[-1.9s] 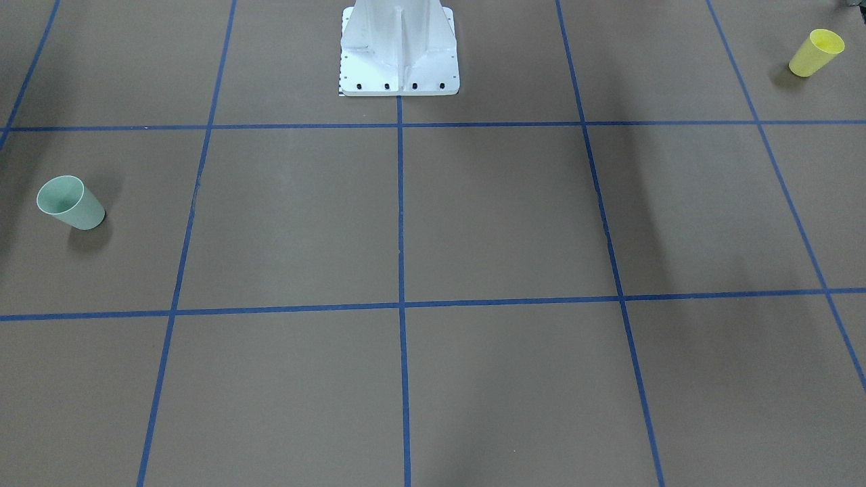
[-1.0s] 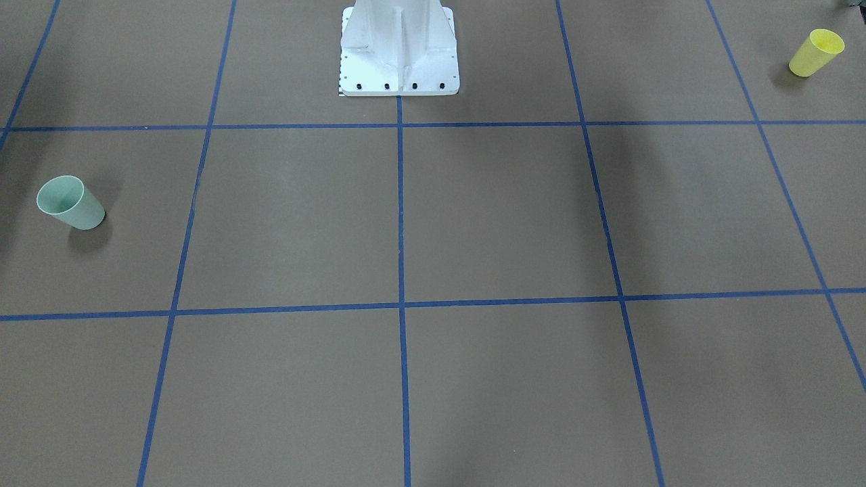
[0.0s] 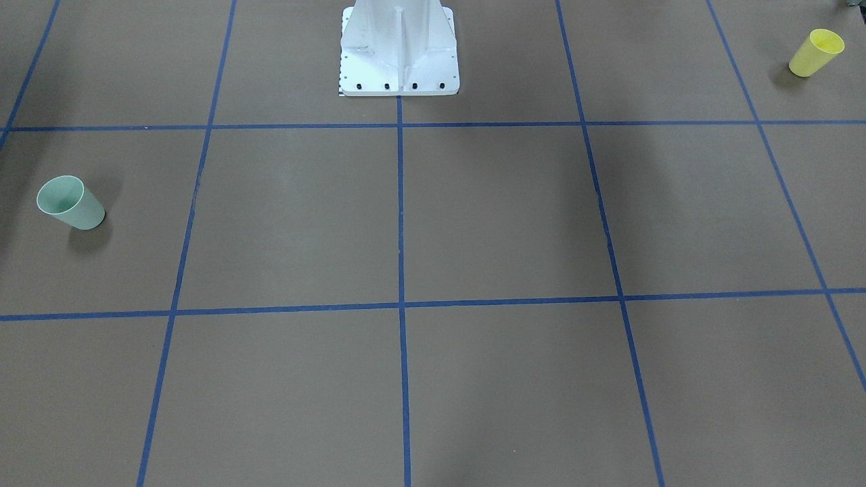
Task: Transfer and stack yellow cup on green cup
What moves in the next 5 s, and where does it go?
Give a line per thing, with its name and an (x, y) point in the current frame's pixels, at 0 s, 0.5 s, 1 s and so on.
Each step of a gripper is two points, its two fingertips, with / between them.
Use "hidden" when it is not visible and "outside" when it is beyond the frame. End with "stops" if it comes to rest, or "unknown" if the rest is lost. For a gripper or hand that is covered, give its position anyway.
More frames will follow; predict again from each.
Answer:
robot's left gripper: outside outside outside outside outside outside outside (858, 38)/outside (828, 51)/(862, 75) (803, 52)/(836, 74) (796, 48)/(827, 69)

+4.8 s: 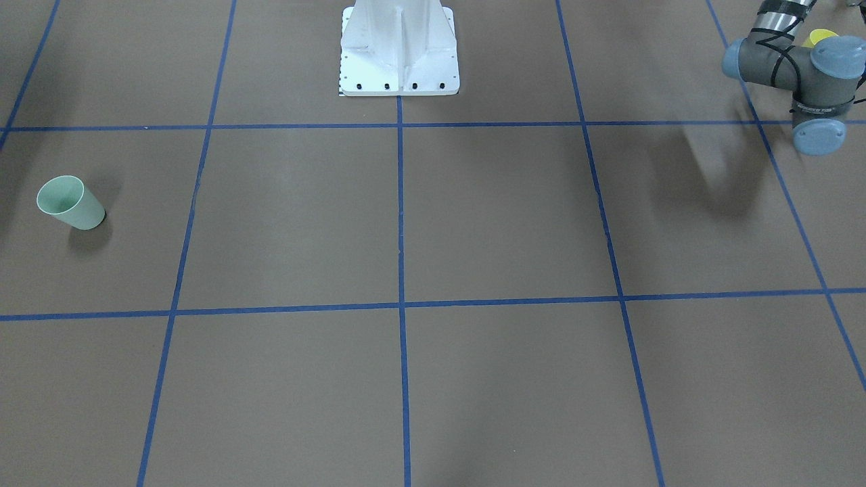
robot's left gripper: (798, 50)/(830, 71) (798, 48)/(828, 68) (807, 44)/(837, 64) (813, 40)/(843, 58) (812, 39)/(840, 57) (813, 37)/(838, 55) (817, 36)/(835, 52) (850, 11)/(864, 31) outside outside outside

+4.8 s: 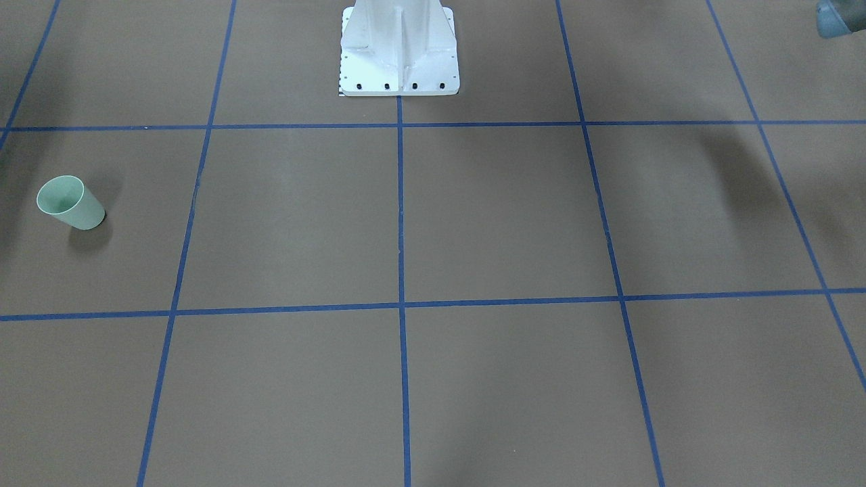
yellow cup: hidden hidden hidden hidden (832, 220) (709, 176) (621, 163) (542, 158) (467, 152) (456, 148) (444, 143)
robot's left gripper: outside outside outside outside (860, 242)/(810, 208) (705, 204)/(671, 161) (587, 190)/(565, 148) (516, 187)/(498, 147) (468, 179)/(451, 140) (444, 171)/(428, 133) (440, 168)/(425, 129)
robot's right gripper: outside outside outside outside outside outside (141, 230)/(88, 263) (295, 180)/(239, 208) (396, 143)/(336, 165) (433, 137)/(375, 157) (430, 139)/(374, 157)

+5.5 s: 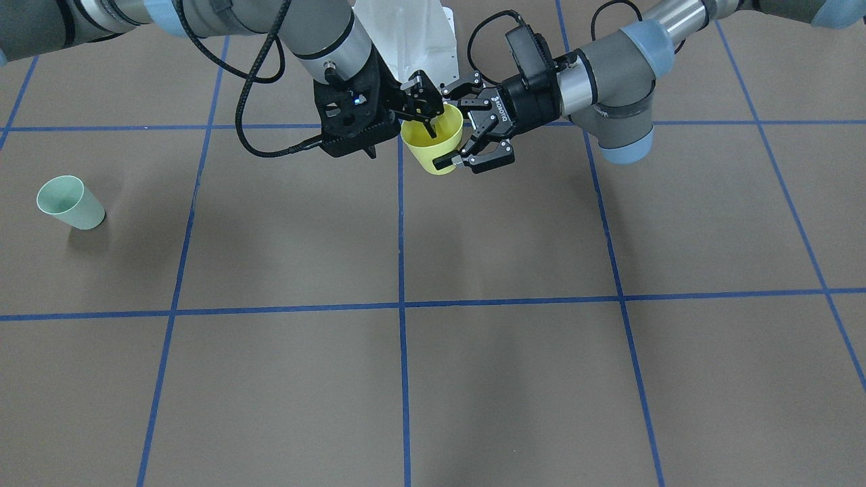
yellow cup: (433, 138) (433, 139) (434, 140) (434, 141) (422, 151) (410, 160) (367, 185) (254, 240) (198, 236) (143, 232) (91, 224)
robot's left gripper: (433, 162)/(420, 126) (431, 162)/(419, 126) (432, 163)/(420, 127) (433, 165)/(420, 129) (434, 166)/(421, 128) (442, 177)/(425, 129) (445, 181)/(427, 134) (477, 212)/(450, 167) (568, 280)/(523, 243) (707, 328)/(649, 297) (850, 308)/(784, 281)
robot's right gripper: (431, 136)/(376, 155) (431, 137)/(381, 155) (425, 144)/(395, 155) (424, 146)/(399, 155) (413, 154)/(410, 155) (409, 159)/(406, 160) (361, 193)/(359, 194) (223, 257)/(220, 257) (116, 272)/(113, 272) (90, 258)/(87, 258) (79, 231)/(76, 231)

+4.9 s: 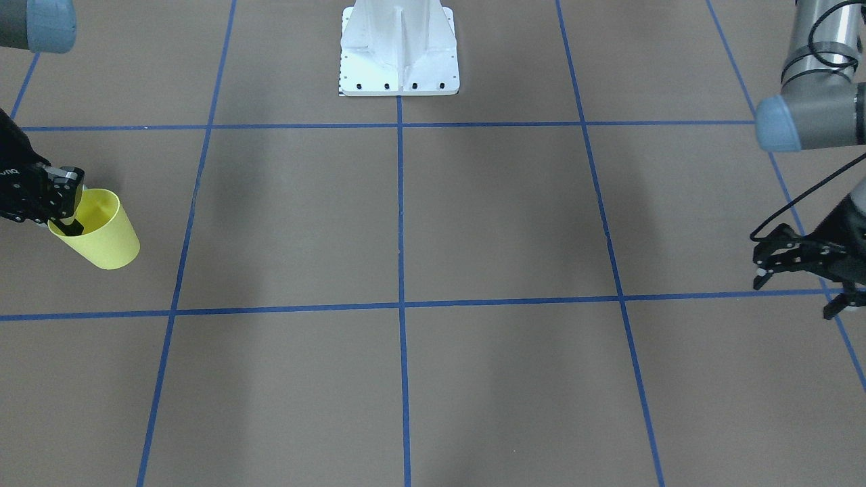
yellow cup: (96, 229) (64, 203) (33, 178) (13, 162) (25, 169) (38, 176) (47, 183) (54, 190) (61, 196) stops
robot's left gripper: (820, 315)/(756, 287) outside outside outside stops
robot's right gripper: (79, 237)/(76, 237) (65, 205)/(62, 205) (15, 175)/(12, 176) outside (16, 178)/(14, 178) (31, 183)/(29, 183) (26, 191)/(24, 192) (31, 192)/(27, 192) (44, 190)/(15, 196) (36, 189)/outside outside

